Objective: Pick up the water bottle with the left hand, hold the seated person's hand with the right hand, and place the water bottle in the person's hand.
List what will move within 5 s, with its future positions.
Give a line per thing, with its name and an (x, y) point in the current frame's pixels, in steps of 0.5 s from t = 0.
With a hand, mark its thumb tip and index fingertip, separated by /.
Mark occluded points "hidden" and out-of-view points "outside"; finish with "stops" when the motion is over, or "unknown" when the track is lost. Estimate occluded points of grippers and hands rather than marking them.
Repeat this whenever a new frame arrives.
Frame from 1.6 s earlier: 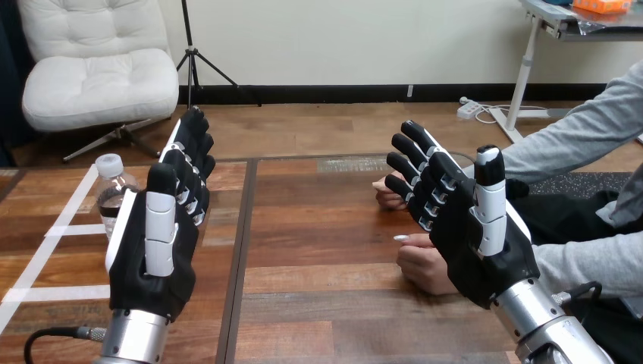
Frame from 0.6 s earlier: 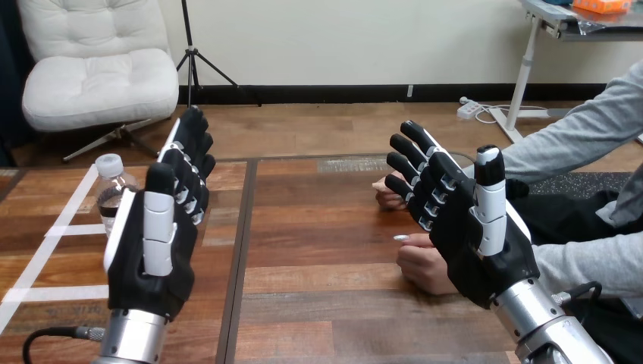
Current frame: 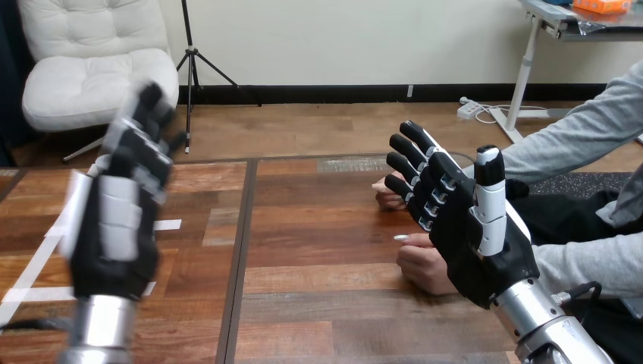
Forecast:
left robot hand: (122, 157)/(151, 84) (71, 150)/(90, 69) (20, 143)/(29, 54) (22, 140)/(3, 53) (99, 151)/(13, 64) (144, 173)/(23, 83) (156, 194)/(28, 105) (163, 205)/(40, 124) (169, 205)/(53, 129) (176, 209)/(69, 139) (181, 214)/(79, 149)

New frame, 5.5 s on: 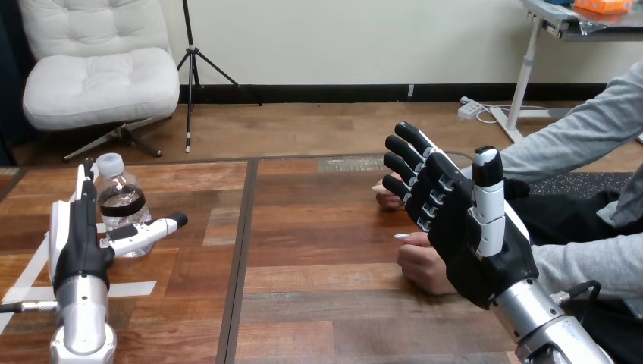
left robot hand: (185, 218)/(87, 160) (181, 212)/(80, 163) (176, 203)/(74, 165) (169, 195)/(64, 162) (167, 191)/(62, 160) (170, 187)/(68, 159) (172, 180)/(74, 159) (175, 175)/(80, 160) (178, 171)/(86, 161) (178, 167)/(88, 161) (179, 164)/(90, 162)

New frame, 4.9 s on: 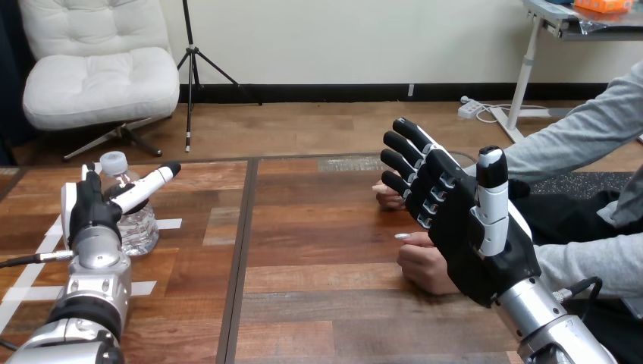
clear water bottle with white cap: (127, 205) (127, 205) (127, 205) (127, 205) (127, 205) (127, 205) (127, 205) (135, 207) (140, 208) stops
left robot hand: (179, 165)/(90, 162) (179, 162)/(89, 160) (179, 160)/(88, 158) (176, 157)/(84, 157) (164, 155)/(66, 156) (159, 169)/(74, 158) (160, 175)/(95, 163) (161, 176)/(112, 167) (162, 177)/(119, 169) (163, 177)/(123, 170) (164, 177)/(125, 170)
right robot hand: (491, 150)/(396, 121) (492, 150)/(397, 120) (493, 150)/(397, 119) (493, 150)/(398, 119) (494, 150)/(397, 119) (495, 149)/(398, 117) (497, 148)/(399, 115) (499, 146)/(400, 113) (501, 145)/(401, 109) stops

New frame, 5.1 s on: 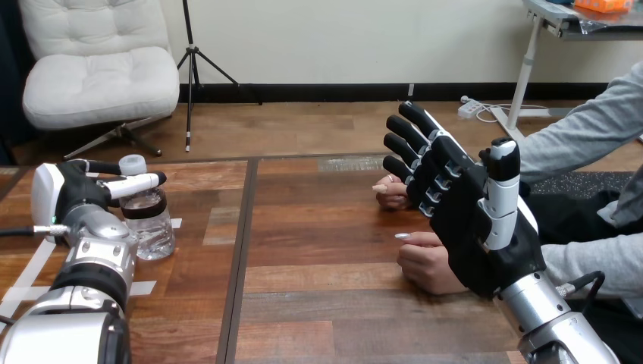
left robot hand: (165, 177)/(126, 170) (166, 174)/(127, 167) (167, 169)/(129, 159) (166, 165)/(130, 153) (163, 160)/(128, 147) (161, 156)/(126, 142) (160, 153)/(125, 139) (160, 153)/(125, 139) (166, 159)/(128, 142) (177, 165)/(126, 148) (188, 169)/(118, 153)

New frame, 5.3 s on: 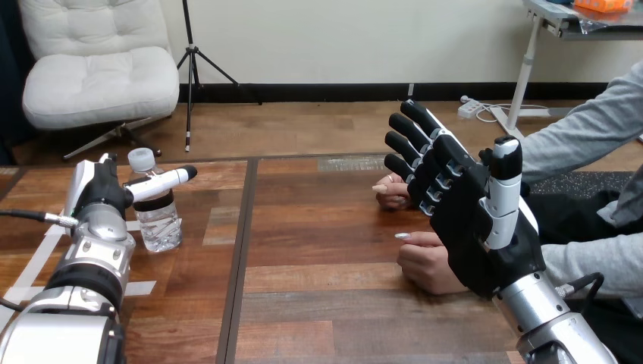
left robot hand: (195, 171)/(114, 156) (195, 163)/(110, 153) (197, 163)/(112, 148) (198, 168)/(114, 148) (200, 179)/(118, 150) (200, 188)/(121, 154) (198, 193)/(123, 162) (199, 195)/(122, 163) (201, 195)/(123, 164) (200, 196)/(126, 165) (194, 193)/(130, 165)

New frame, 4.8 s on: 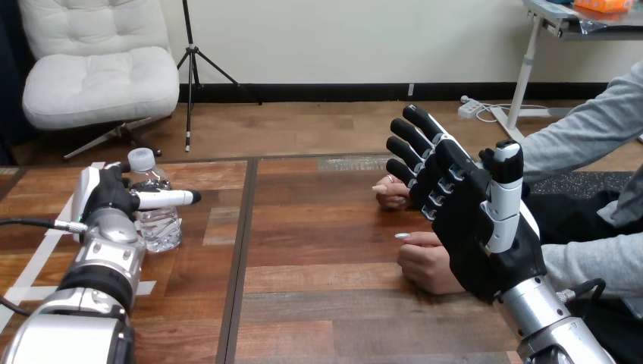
clear water bottle with white cap: (153, 202) (153, 202) (165, 205) (167, 207) (168, 207) (169, 207) (169, 204) (170, 208) (171, 207) (171, 199) (171, 188)
left robot hand: (199, 196)/(128, 166) (186, 188)/(135, 163) (190, 186)/(144, 173) (192, 187)/(147, 175) (193, 188)/(148, 176) (194, 188)/(149, 175) (194, 189)/(149, 173) (195, 190)/(150, 175) (196, 189)/(151, 174) (195, 181)/(149, 165) (193, 172)/(147, 154)

